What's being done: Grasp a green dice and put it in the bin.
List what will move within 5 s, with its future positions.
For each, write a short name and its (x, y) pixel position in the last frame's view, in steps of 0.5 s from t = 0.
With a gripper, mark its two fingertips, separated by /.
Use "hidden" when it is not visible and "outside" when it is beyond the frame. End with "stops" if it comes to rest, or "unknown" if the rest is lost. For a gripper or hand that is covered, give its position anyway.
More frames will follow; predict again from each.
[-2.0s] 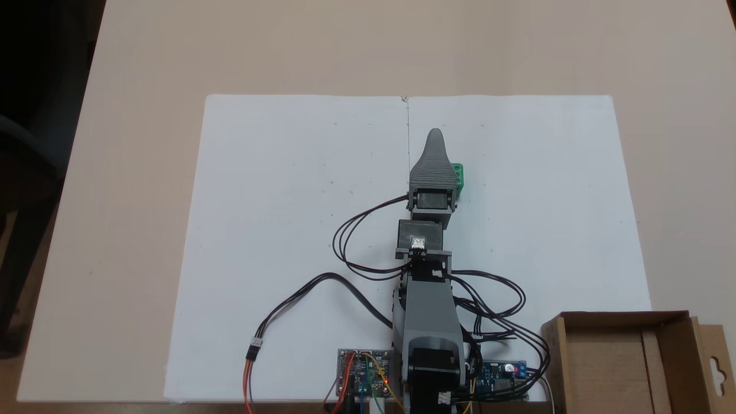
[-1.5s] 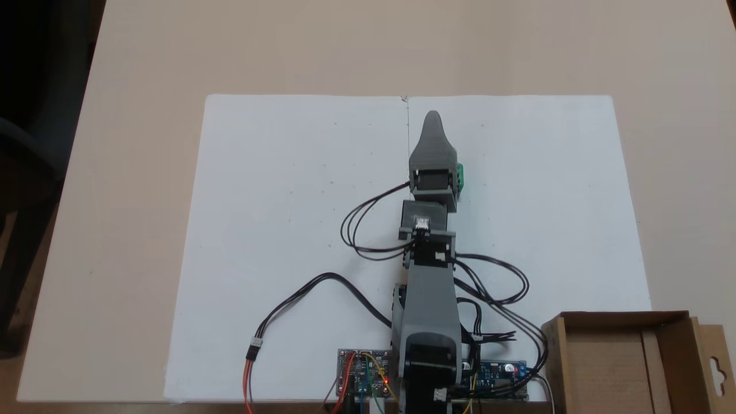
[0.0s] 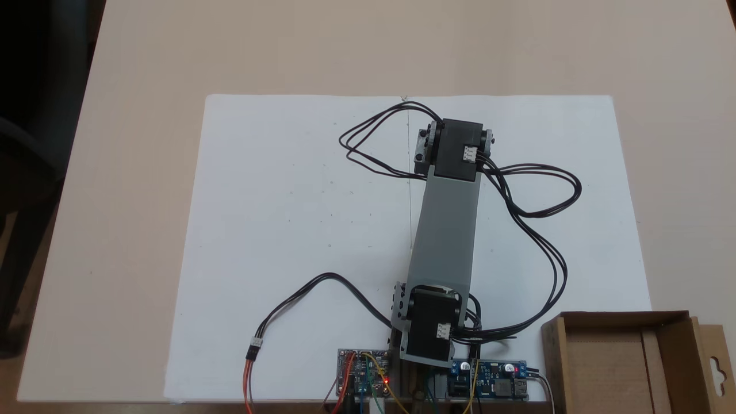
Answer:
gripper: (448, 142)/(438, 184) (490, 148)/(463, 182) (497, 143)/(469, 175) (486, 133)/(462, 164) (477, 130)/(458, 163) (459, 126)/(448, 162) (457, 132)/(446, 167) (457, 146)/(444, 179) (458, 140)/(445, 172) (461, 138)/(445, 169) (456, 152)/(447, 169)

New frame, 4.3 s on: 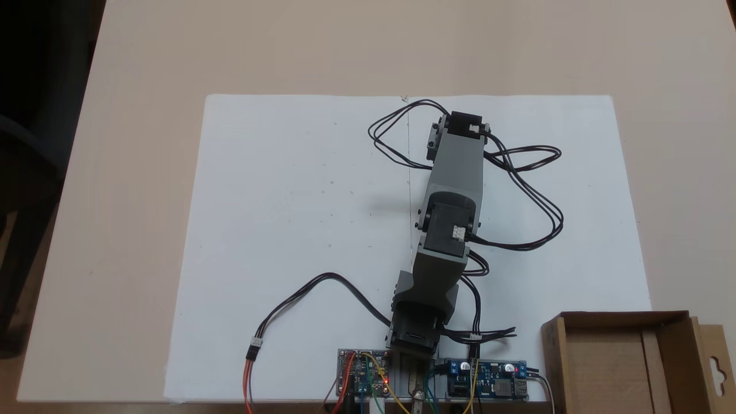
gripper: (460, 139)/(445, 171) (460, 143)/(446, 170) (458, 151)/(450, 168) (483, 99)/(473, 118) (535, 126)/(521, 143) (693, 266)/(663, 263) (706, 351)/(677, 338) (716, 359)/(673, 339) (728, 197)/(674, 212) (503, 14)/(486, 64) (413, 60)/(412, 104)

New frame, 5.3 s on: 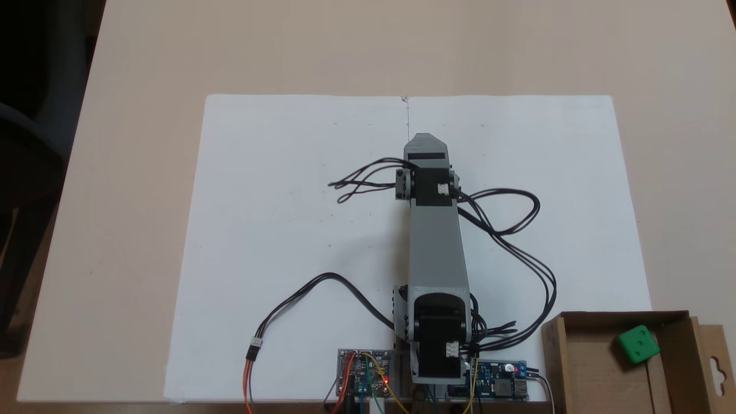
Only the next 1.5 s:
gripper: (422, 114)/(417, 155) (444, 63)/(434, 100) (441, 94)/(431, 124) (434, 132)/(424, 157)

